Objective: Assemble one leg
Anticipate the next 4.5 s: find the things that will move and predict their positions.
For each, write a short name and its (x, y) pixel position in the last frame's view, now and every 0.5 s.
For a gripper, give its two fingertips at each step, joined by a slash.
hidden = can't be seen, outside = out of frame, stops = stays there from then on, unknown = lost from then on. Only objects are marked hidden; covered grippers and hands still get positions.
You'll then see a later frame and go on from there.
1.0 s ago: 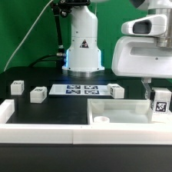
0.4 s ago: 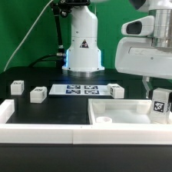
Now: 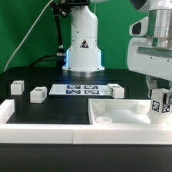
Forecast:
gripper: (157, 99)/(167, 103) (159, 99)/(162, 102) (157, 96)/(167, 105) (150, 96)/outside (147, 98)/outside (148, 98)/outside (154, 98)/(169, 100) (154, 97)/(169, 100) (156, 97)/(165, 101) (158, 97)/(160, 100)

